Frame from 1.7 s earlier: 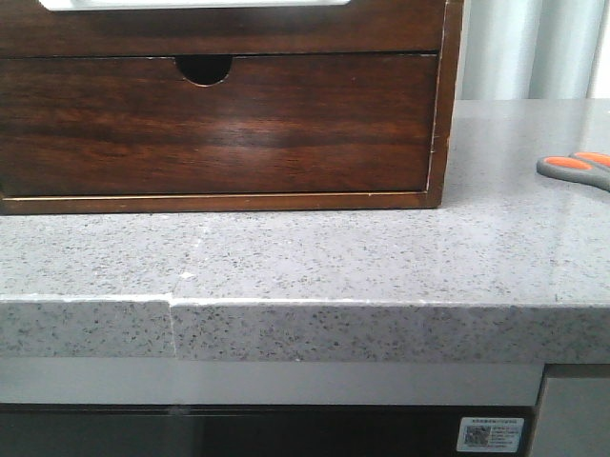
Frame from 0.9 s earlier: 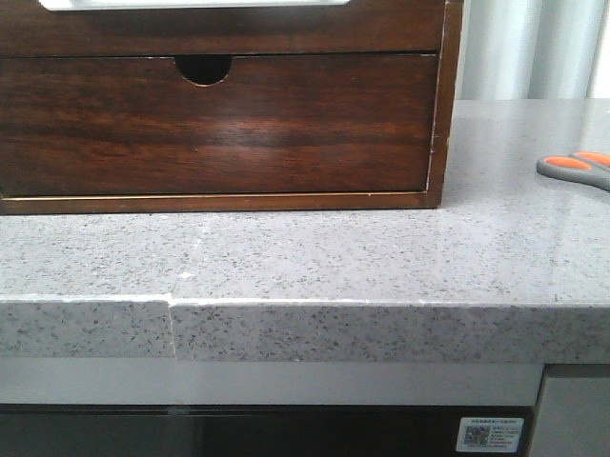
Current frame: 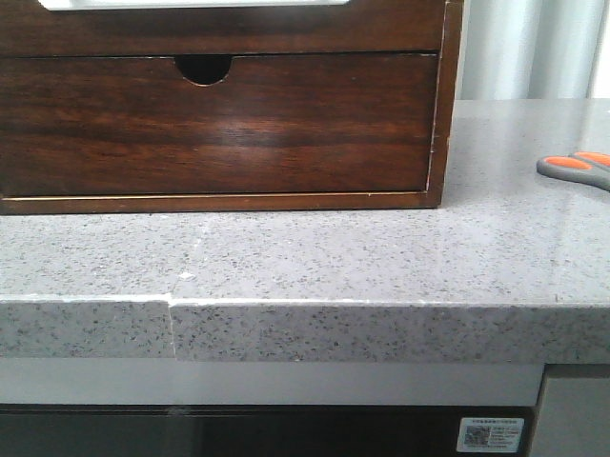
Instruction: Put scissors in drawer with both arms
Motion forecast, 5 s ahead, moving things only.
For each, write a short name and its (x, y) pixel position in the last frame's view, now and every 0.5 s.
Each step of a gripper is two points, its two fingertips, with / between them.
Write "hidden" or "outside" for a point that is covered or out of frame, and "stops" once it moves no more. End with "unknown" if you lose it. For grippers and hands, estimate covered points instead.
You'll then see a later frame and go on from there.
dark wooden drawer with white handle: (221, 26) (221, 26) (221, 26) (221, 26) (221, 26) (221, 26) (221, 26) (227, 27) (239, 28) (246, 30) (248, 33)
left gripper: outside outside outside outside outside (136, 20)/(110, 2) (148, 12)/(131, 1) (140, 4)/(132, 0) outside outside outside

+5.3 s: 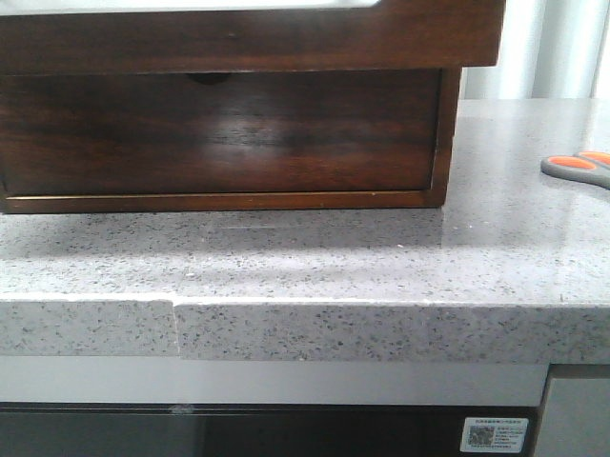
grey and orange scissors: (581, 169) (581, 169) (581, 169) (581, 169) (585, 168) (585, 123) hidden hidden hidden hidden hidden
right gripper: outside outside outside (607, 189)/(608, 167) (608, 186)/(608, 169) (608, 137)/(608, 122) outside outside outside outside outside

